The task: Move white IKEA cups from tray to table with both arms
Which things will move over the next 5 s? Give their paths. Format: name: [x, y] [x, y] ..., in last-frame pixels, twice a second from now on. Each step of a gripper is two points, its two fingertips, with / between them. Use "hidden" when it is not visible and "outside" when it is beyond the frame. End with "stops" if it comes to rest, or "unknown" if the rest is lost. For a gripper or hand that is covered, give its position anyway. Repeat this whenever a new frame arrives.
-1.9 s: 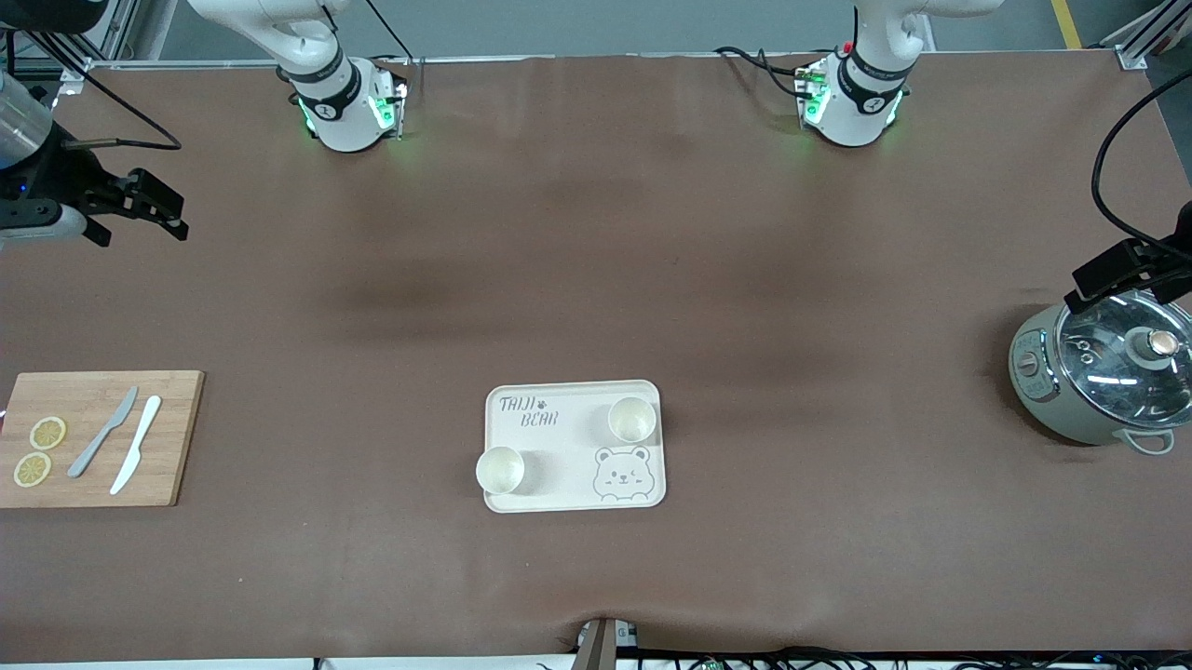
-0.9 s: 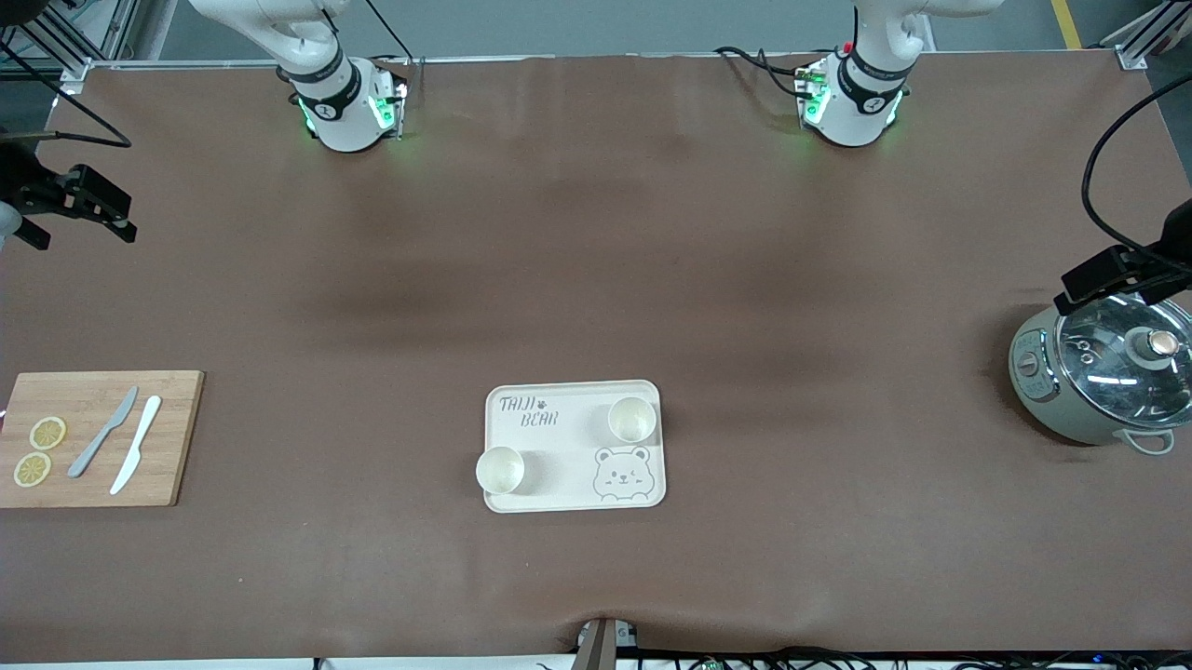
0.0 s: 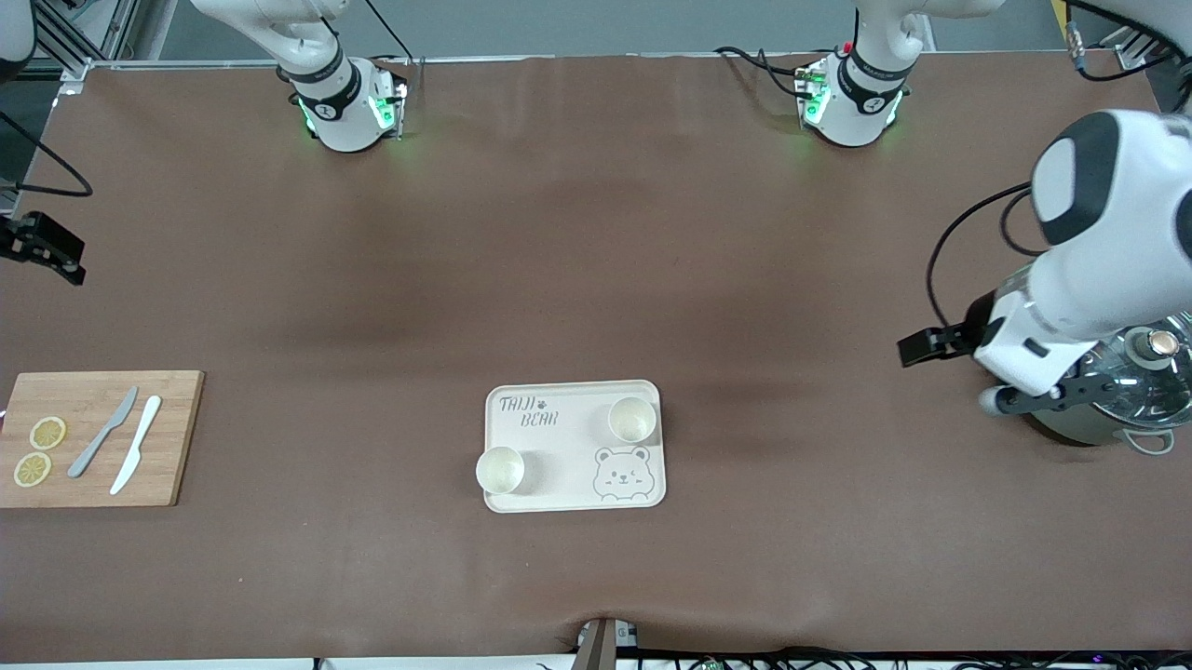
white cup: [631, 419] [631, 419] [631, 419] [631, 419] [631, 419] [632, 424] [636, 438] [646, 447] [696, 463] [769, 490] [855, 508]
robot's left gripper: [904, 361]/[968, 351] [796, 405]/[853, 387] [688, 419]/[741, 400] [639, 427]/[689, 409] [619, 427]/[668, 411] [625, 433]/[662, 418] [650, 435]/[652, 434] [657, 441]/[659, 440] [707, 453]/[709, 452] [785, 482]/[787, 481] [874, 500]/[876, 499]
robot's right gripper: outside/[79, 281] [93, 374]/[166, 368] [284, 492]/[345, 493] [352, 486]/[412, 487] [401, 482]/[458, 485] [420, 486]/[475, 487] [436, 479]/[490, 479] [445, 476]/[498, 475] [449, 476]/[502, 475] [463, 478]/[491, 478] [476, 478]/[485, 477]

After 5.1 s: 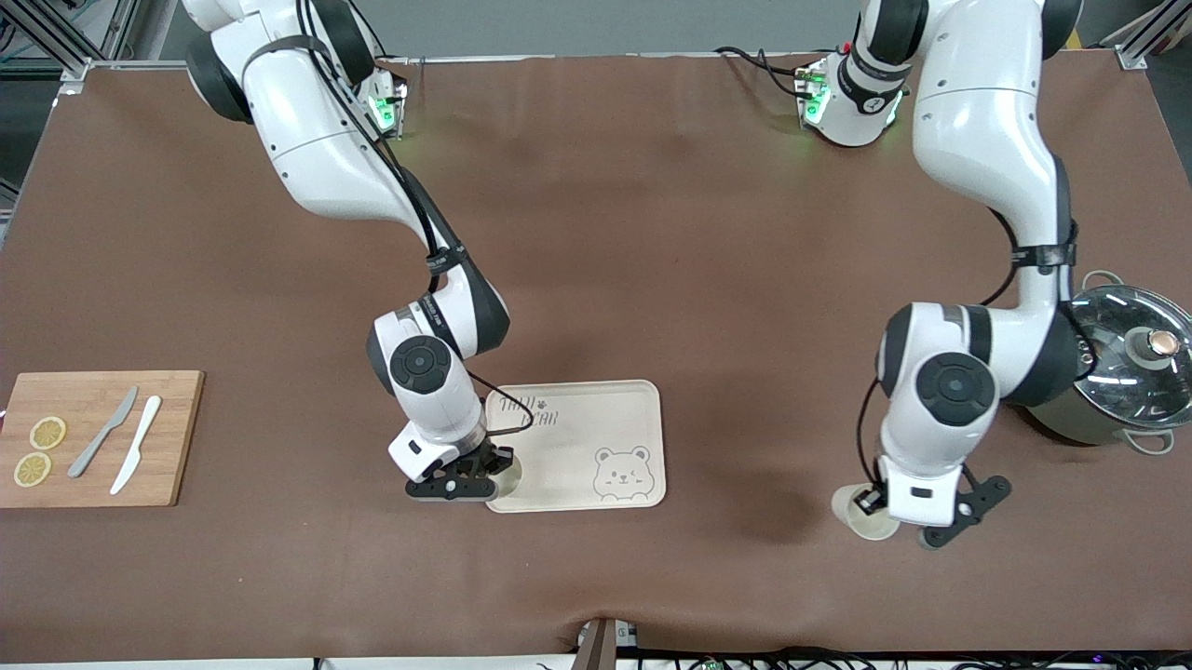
white cup: [501, 471] [506, 471] [478, 463] [363, 459] [242, 459] [208, 473] [223, 490] [239, 501] [284, 487] [293, 479] [294, 477]
white cup: [864, 510] [926, 523] [942, 539] stops
robot's left gripper: [883, 501]/[885, 500] [945, 514]/[946, 513] [964, 533]/[966, 531] [955, 534]/[957, 533] [950, 540]/[969, 526] [949, 550]/[993, 518] [973, 523]/[1025, 491] [976, 464]/[1037, 439] [995, 388]/[1066, 371] [1019, 328]/[1093, 313] [1033, 280]/[1108, 267]
robot's right gripper: [480, 478]/[485, 477] [489, 476]/[491, 476] [467, 462]/[469, 462] [338, 463]/[341, 463] [213, 463]/[216, 462] [180, 484]/[182, 483] [199, 499]/[201, 499] [219, 510]/[221, 510] [267, 495]/[268, 494] [276, 484]/[277, 484] [275, 483]/[277, 483]

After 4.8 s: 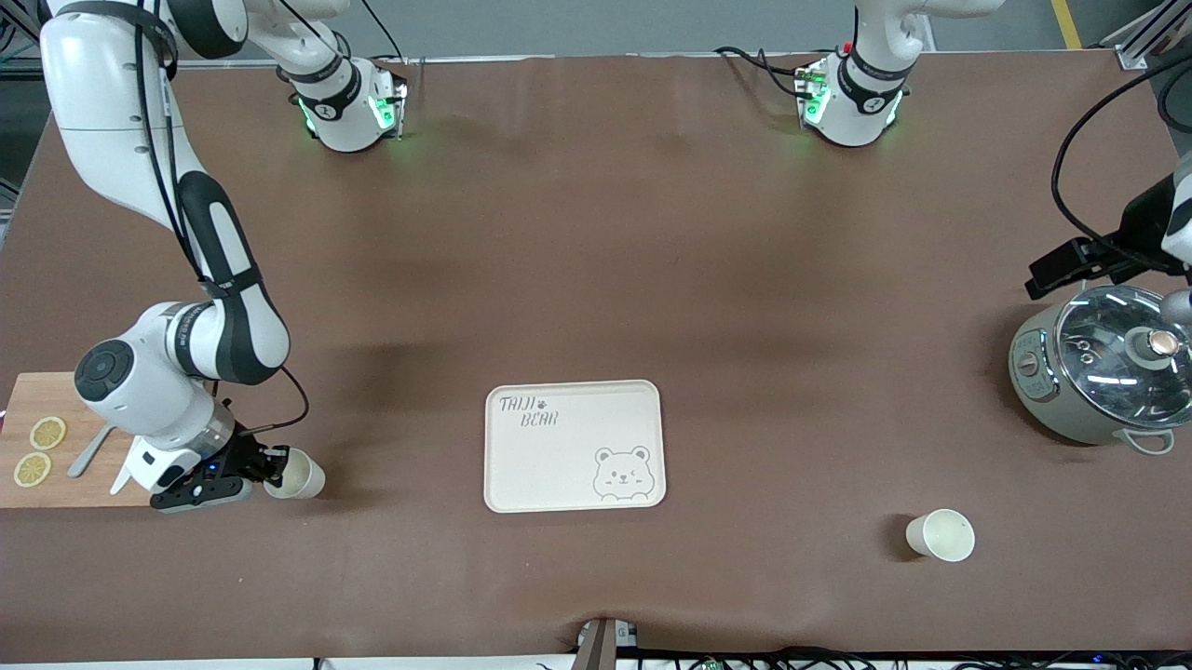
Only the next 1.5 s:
robot's left gripper: [1032, 295]/[1106, 280] [1031, 273]/[1106, 259] [1038, 270]/[1114, 258] [1039, 280]/[1116, 267]
robot's right gripper: [276, 482]/[278, 482] [270, 484]/[281, 482] [244, 493]/[285, 485] [183, 482]/[242, 469]

